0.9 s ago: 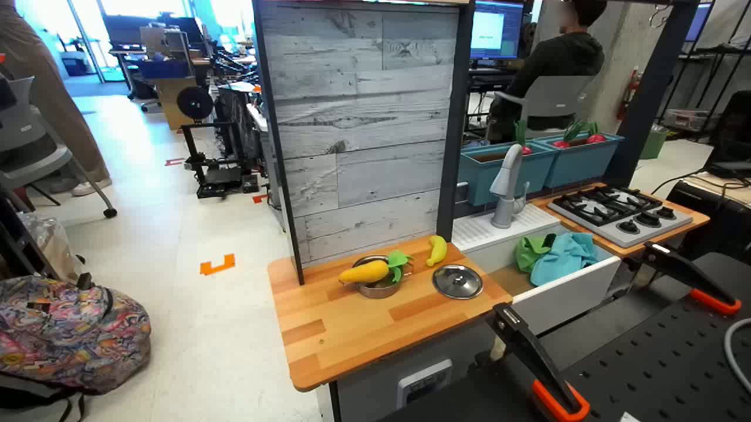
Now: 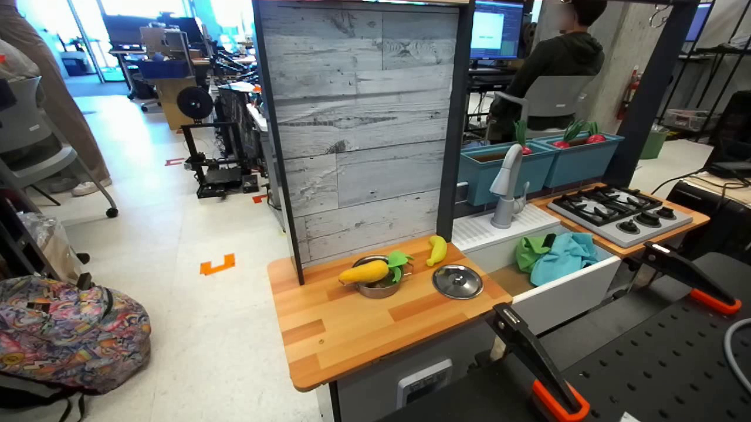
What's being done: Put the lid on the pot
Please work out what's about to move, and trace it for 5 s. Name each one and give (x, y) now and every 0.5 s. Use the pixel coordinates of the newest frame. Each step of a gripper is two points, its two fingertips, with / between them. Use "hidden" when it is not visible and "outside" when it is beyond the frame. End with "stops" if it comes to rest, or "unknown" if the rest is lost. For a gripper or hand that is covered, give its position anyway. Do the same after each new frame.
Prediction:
round metal pot lid: (456, 281) (456, 281) (456, 281) (456, 281) (456, 281) (456, 281) (460, 279) (462, 277) (462, 276) (442, 264) (419, 259)
gripper: outside outside (587, 66)/(518, 51) (547, 167)/(493, 162) (512, 220)/(465, 215) (498, 260)/(456, 256) (488, 283)/(458, 283) (465, 277)/(462, 277) (465, 276)/(462, 276) (446, 265)/(443, 265) (413, 256)/(410, 256)

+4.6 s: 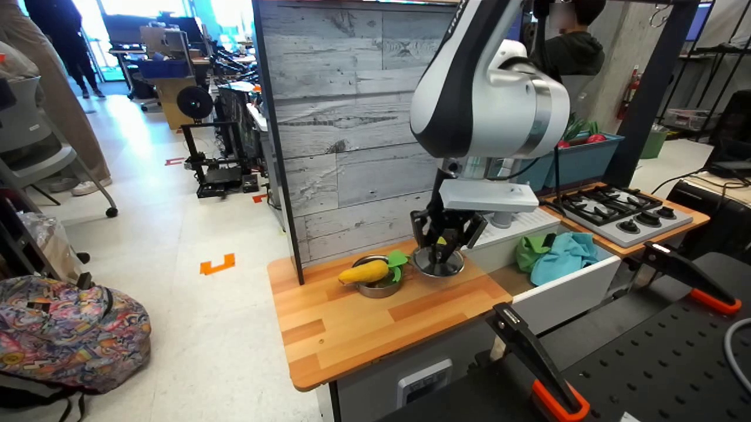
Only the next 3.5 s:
round metal pot lid: (438, 261) (414, 258) (393, 255) (384, 252) (379, 258) stops
gripper: (439, 261)/(436, 261) (409, 257)/(406, 257) (396, 254)/(393, 255) (386, 251)/(383, 252) (382, 259)/(379, 259) (386, 263)/(377, 264) (402, 259)/(363, 260) (399, 255)/(353, 256)

